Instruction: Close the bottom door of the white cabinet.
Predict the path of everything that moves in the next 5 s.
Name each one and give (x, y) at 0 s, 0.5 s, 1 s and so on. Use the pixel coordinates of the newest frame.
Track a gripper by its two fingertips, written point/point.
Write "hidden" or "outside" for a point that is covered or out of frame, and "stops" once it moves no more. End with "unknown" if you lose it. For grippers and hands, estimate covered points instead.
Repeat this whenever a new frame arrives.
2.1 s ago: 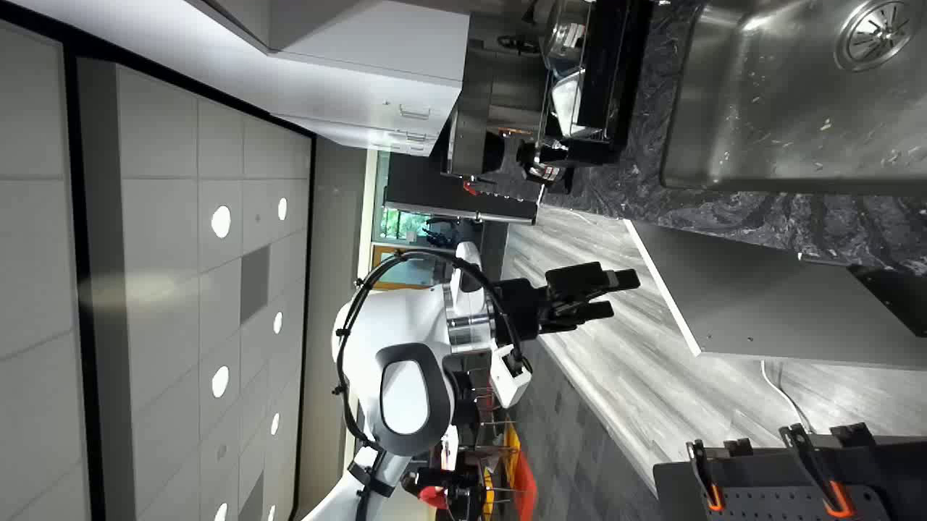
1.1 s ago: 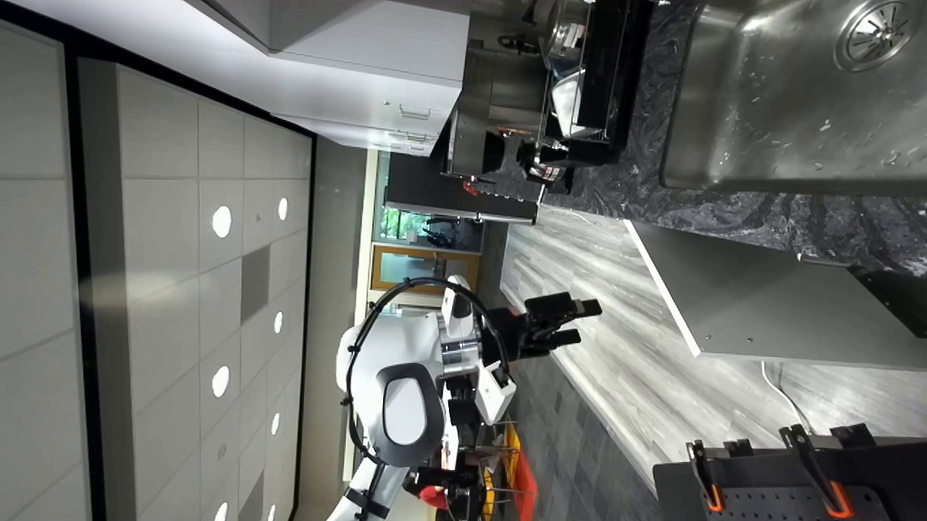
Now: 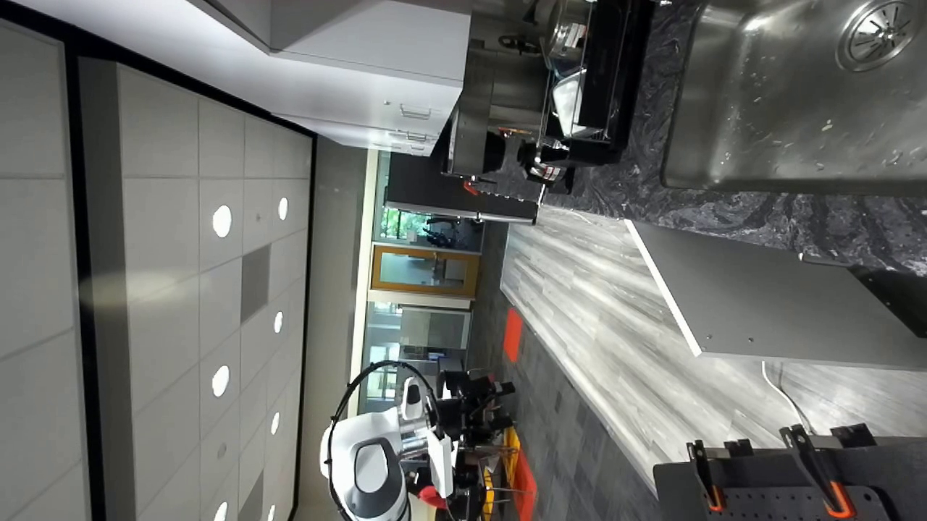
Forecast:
gripper: (512, 386)/(511, 418) (518, 376)/(521, 408) (518, 376)/(521, 408) (528, 376)/(538, 407) (551, 370)/(565, 400) (584, 365)/(598, 397) (626, 363)/(638, 396) (630, 362)/(642, 395) (646, 353)/(659, 386) (662, 338)/(680, 369) (668, 329)/(688, 359)

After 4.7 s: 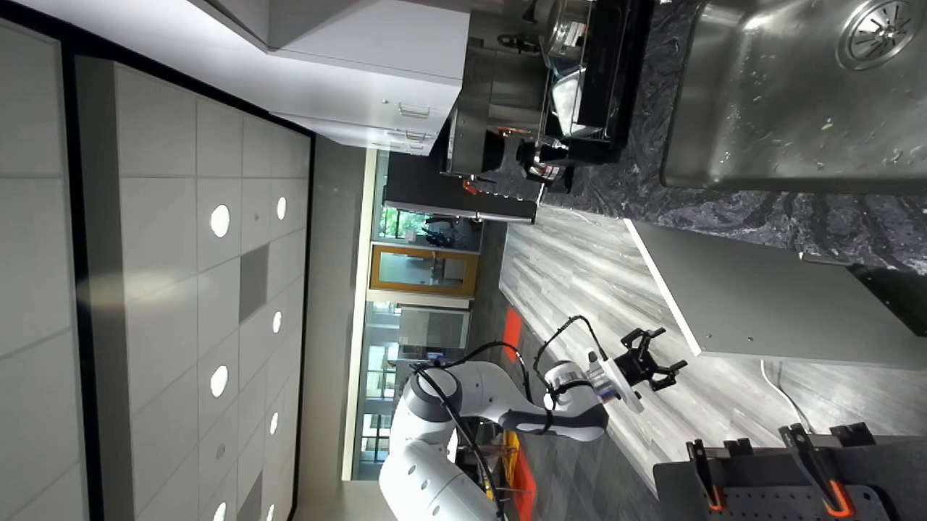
white cabinet door: (775, 294) (775, 294) (775, 294) (775, 294) (778, 291) (785, 281) (793, 268) (797, 256) (798, 248) (798, 244) (798, 240)
gripper: (665, 331)/(685, 361) (668, 330)/(688, 360) (679, 322)/(696, 345) (701, 316)/(705, 321) (708, 315)/(709, 316) (724, 298)/(724, 298) (736, 278)/(736, 278) (748, 265)/(748, 266) (763, 255)/(763, 255) (773, 250)/(773, 250) (771, 248)/(772, 248)

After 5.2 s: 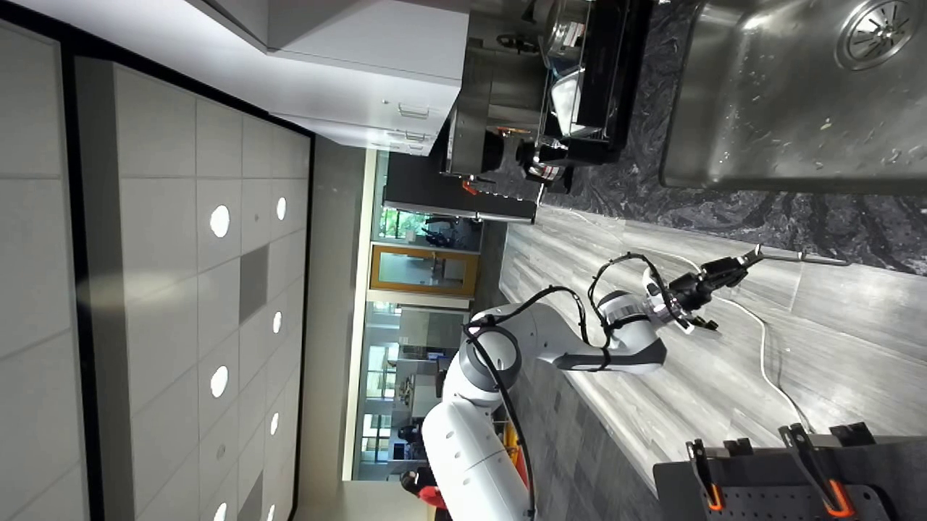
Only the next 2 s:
gripper: (765, 253)/(765, 253) (756, 283)/(756, 283) (738, 316)/(738, 316) (707, 328)/(707, 328) (678, 327)/(678, 327)

